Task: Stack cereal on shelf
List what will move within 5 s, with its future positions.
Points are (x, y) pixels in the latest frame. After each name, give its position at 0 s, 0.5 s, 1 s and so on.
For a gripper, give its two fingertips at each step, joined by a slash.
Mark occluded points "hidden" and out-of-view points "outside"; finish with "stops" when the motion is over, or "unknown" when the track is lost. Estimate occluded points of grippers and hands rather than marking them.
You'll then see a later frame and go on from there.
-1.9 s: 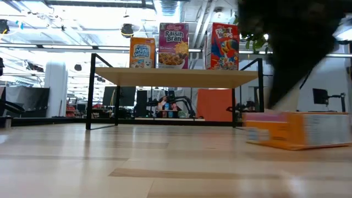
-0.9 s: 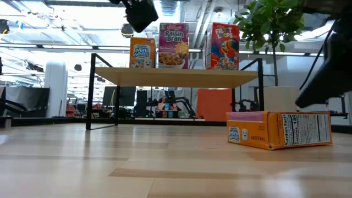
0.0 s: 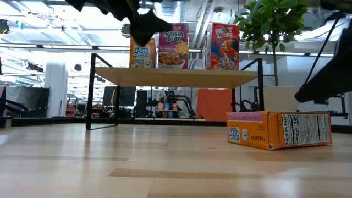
orange Mini Wheats cereal box: (279, 129) (279, 129) (280, 128) (280, 127) (300, 116) (304, 114) (304, 114) (294, 115) (285, 115) stops
robot's left gripper: (172, 22)/outside (172, 24)/outside (171, 26)/outside (172, 27)/(165, 1) (172, 27)/(165, 1) (198, 52)/(198, 32) (229, 94)/(234, 72) (229, 85)/(242, 73) (221, 92)/(235, 86) (229, 114)/(246, 114) (236, 109)/(252, 105)
robot's right gripper: (292, 95)/(292, 95) (292, 96)/(293, 96) (301, 109)/(301, 109) (307, 112)/(307, 112) (320, 122)/(320, 122) outside outside (314, 137)/(309, 133) (278, 131)/(277, 128) stops

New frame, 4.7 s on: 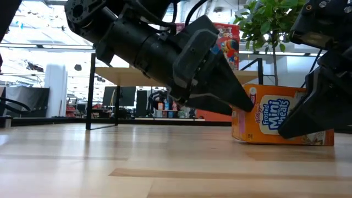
orange Mini Wheats cereal box: (283, 115) (283, 115) (279, 115) (252, 94) (186, 41) (138, 8) (129, 18) (133, 45) (128, 43) (122, 43) (120, 43)
purple Raisin Bran cereal box: (173, 46) (173, 46) (173, 46) (173, 46) (173, 46) (173, 46) (175, 46) (177, 46) (185, 46) stops
robot's left gripper: (234, 109)/(252, 106) (237, 107)/(251, 104) (238, 108)/(246, 107) (213, 103)/(217, 100) (158, 34)/(156, 23) outside outside (113, 33)/(108, 31) (113, 29)/(108, 28) (111, 25)/(106, 23) (111, 23)/(105, 21)
robot's right gripper: (278, 131)/(277, 128) (277, 131)/(277, 128) (278, 131)/(278, 128) outside outside outside outside outside outside (237, 59)/(237, 58) (185, 40)/(186, 39)

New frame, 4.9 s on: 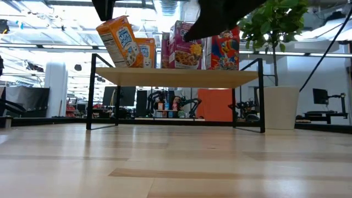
robot's right gripper: (186, 39)/(189, 38) (184, 45)/(185, 44) (176, 48)/(176, 48) outside (224, 27)/(224, 27) (225, 43)/(226, 43) (233, 46)/(233, 45) (237, 45)/(237, 44) (238, 12)/(238, 12) (233, 29)/(233, 29) (223, 48)/(223, 48)

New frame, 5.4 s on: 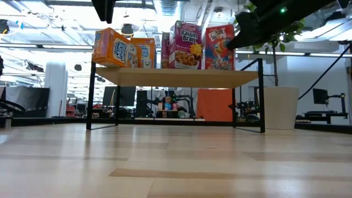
robot's right gripper: (228, 47)/(228, 47) (228, 43)/(228, 43) (200, 19)/(200, 19) (179, 22)/(179, 22) (178, 40)/(179, 39) (171, 36)/(171, 36) (190, 13)/(190, 13) (187, 24)/(187, 24) (191, 16)/(191, 16) (199, 24)/(200, 23) (195, 38)/(195, 37)

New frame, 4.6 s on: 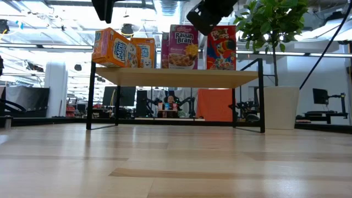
purple Raisin Bran cereal box: (183, 47) (180, 47) (176, 47) stops
robot's left gripper: (110, 23)/(104, 20) (110, 23)/(104, 20) (110, 23)/(104, 20) (101, 8)/(95, 3) (67, 31)/(59, 29) outside outside (57, 40)/(52, 29) (78, 57)/(80, 64) (76, 57)/(83, 60) (76, 53)/(90, 58)
robot's right gripper: (200, 27)/(200, 27) (194, 37)/(194, 37) (194, 29)/(194, 29) (170, 2)/(171, 2) outside (156, 2)/(159, 5) (174, 21)/(176, 20) (194, 39)/(196, 36) (201, 37)/(203, 34) (199, 35)/(203, 33) (196, 34)/(201, 32)

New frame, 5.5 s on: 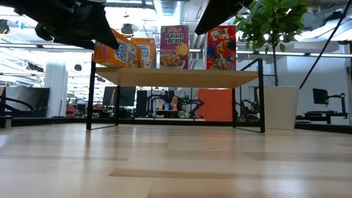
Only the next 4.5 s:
orange Mini Wheats cereal box: (115, 51) (116, 50) (117, 50) (117, 50) (119, 43) (119, 31) (124, 26) (131, 27) (130, 29) (124, 13)
robot's left gripper: (96, 46)/(115, 48) (100, 46)/(117, 48) (102, 46)/(113, 48) (102, 49)/(111, 50) (100, 46)/(106, 48) (91, 24)/(91, 27) (111, 8)/(107, 7) (119, 16)/(114, 11) (121, 22)/(116, 19) outside
robot's right gripper: (197, 34)/(201, 33) (199, 35)/(202, 34) (204, 37)/(207, 36) (207, 32)/(209, 33) (208, 31)/(210, 31) (211, 30)/(212, 30) (217, 28)/(218, 28) (224, 31)/(224, 31) (223, 31)/(224, 31) (220, 35)/(221, 35)

